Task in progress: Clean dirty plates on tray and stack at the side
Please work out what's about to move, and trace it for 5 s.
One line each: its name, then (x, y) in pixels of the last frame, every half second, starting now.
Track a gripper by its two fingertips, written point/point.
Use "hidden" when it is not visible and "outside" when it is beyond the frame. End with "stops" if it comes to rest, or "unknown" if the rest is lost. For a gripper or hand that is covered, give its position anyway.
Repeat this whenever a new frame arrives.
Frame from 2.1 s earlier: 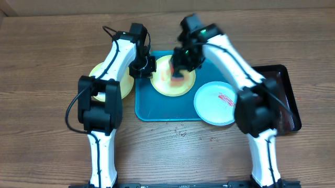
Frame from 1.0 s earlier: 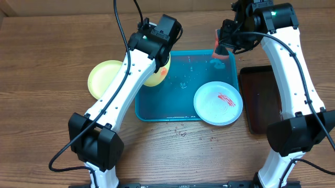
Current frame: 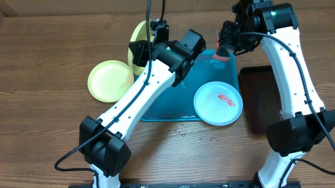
yellow plate: (142, 48) (146, 45) (133, 60) (115, 73) (109, 79) stops
light blue plate: (218, 103) (218, 103) (218, 103) (218, 103) (218, 103) (218, 103) (218, 103) (218, 103) (218, 103) (220, 102) (194, 93)
red and green sponge: (222, 47) (222, 47) (222, 48) (222, 48) (222, 48) (222, 48) (222, 49) (223, 50) (223, 51) (224, 51) (219, 54)
left gripper: (136, 50)/(131, 51) (140, 48)/(136, 48) (118, 58)/(115, 60) (96, 71)/(93, 74) (92, 85)/(89, 88) (94, 78)/(88, 84) (141, 58)/(139, 68) (194, 79)/(191, 86) (198, 95)/(196, 99) (199, 97)/(196, 100) (176, 86)/(173, 89)
right gripper: (219, 46)/(226, 48) (219, 46)/(226, 48) (219, 47)/(227, 49) (219, 48)/(227, 49) (219, 48)/(227, 49) (219, 48)/(227, 49) (219, 49)/(227, 50) (220, 50)/(227, 51) (220, 50)/(228, 52) (220, 51)/(228, 52) (216, 53)/(223, 55)

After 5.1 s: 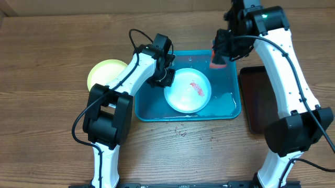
light blue plate: (187, 90) (184, 92) (184, 92) (185, 91) (183, 89) (177, 86) (176, 85) (182, 89) (182, 84) (180, 84) (180, 88)
red and green sponge: (218, 55) (212, 56) (211, 56) (207, 61) (193, 79) (188, 84) (183, 84) (184, 96) (192, 85) (180, 79) (190, 89)
left gripper: (170, 84)/(167, 86) (168, 88)/(162, 91) (167, 91)/(158, 93) (165, 90)/(161, 92) (163, 87)/(160, 90) (158, 86)/(154, 88) (157, 86)/(153, 88) (162, 88)/(159, 90) (162, 87)/(159, 89) (159, 87)/(156, 89) (160, 88)/(156, 90)
right gripper: (215, 54)/(222, 55) (209, 55)/(217, 56) (209, 54)/(216, 56) (204, 59)/(212, 60) (190, 77)/(197, 78) (186, 82)/(192, 83) (180, 83)/(186, 84) (182, 93)/(188, 93) (189, 83)/(196, 83) (176, 78)/(183, 76) (188, 87)/(195, 86)

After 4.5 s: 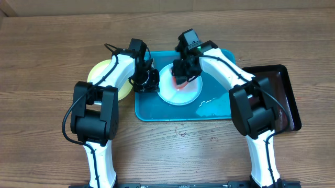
light blue plate: (180, 84) (180, 88) (180, 88) (180, 88) (180, 86) (180, 87) (182, 91) (185, 91) (184, 86) (173, 71) (163, 57)
red and green sponge: (180, 79) (190, 89) (182, 86) (179, 90) (184, 87) (182, 81) (187, 78) (215, 59) (229, 59) (229, 61) (230, 63)
left gripper: (159, 87)/(156, 89) (160, 88)/(156, 90) (159, 88)/(156, 90) (159, 88)/(156, 90) (159, 88)/(156, 90) (161, 87)/(158, 89) (164, 85)/(161, 87) (168, 84)/(165, 87) (166, 80)/(163, 82) (158, 63)/(155, 66) (151, 50)/(147, 51)
right gripper: (176, 78)/(183, 76) (188, 87)/(195, 86) (180, 84)/(187, 83) (176, 87)/(183, 87) (182, 84)/(188, 85) (180, 78)/(186, 80) (185, 75)/(191, 77) (214, 57)/(220, 59) (227, 57)/(233, 59) (228, 59)/(234, 61) (228, 61)/(235, 63)

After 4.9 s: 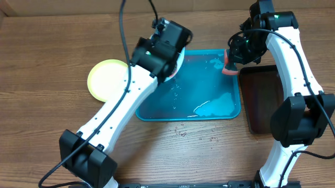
light blue plate: (164, 59) (159, 51) (155, 44) (155, 48) (153, 68) (132, 74) (110, 80) stops
red and green sponge: (230, 63) (230, 63) (230, 63) (230, 63) (230, 63) (230, 63) (230, 63) (238, 62) (275, 71) (274, 91) (262, 102)
left gripper: (151, 50)/(148, 52) (149, 47)/(145, 48) (146, 44)/(142, 45) (146, 46)/(142, 47) (140, 60)/(137, 62) (117, 74)/(114, 76) (94, 88)/(91, 90) (102, 75)/(92, 83) (131, 49)/(131, 62) (167, 55)/(165, 71) (172, 58)/(170, 75)
right gripper: (228, 61)/(234, 63) (229, 61)/(235, 63) (229, 61)/(235, 63) (229, 61)/(235, 63) (229, 61)/(235, 63) (229, 61)/(235, 63) (229, 61)/(235, 63) (236, 60)/(243, 62) (274, 67)/(281, 70) (272, 88)/(279, 91) (262, 98)/(267, 101)

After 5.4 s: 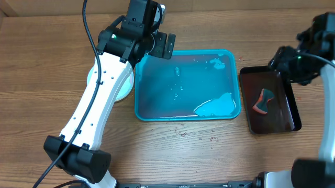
left gripper: (173, 37)/(169, 57) (172, 37)/(167, 57) (172, 37)/(167, 57) (172, 37)/(167, 57) (172, 37)/(167, 57) (172, 37)/(167, 58) (172, 37)/(167, 58) (171, 36)/(166, 58) (91, 39)/(125, 42) (76, 82)/(112, 81) (80, 97)/(113, 97)
right gripper: (272, 64)/(287, 78) (289, 70)/(289, 95) (291, 75)/(292, 101) (274, 85)/(285, 101) (256, 96)/(278, 101) (245, 104)/(272, 102) stops

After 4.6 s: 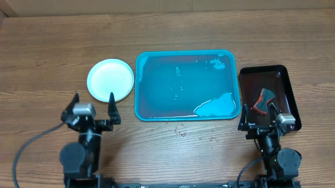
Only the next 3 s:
left gripper: (77, 93)/(111, 92) (81, 99)/(114, 98) (84, 104)/(116, 103) (88, 110)/(119, 109) stops

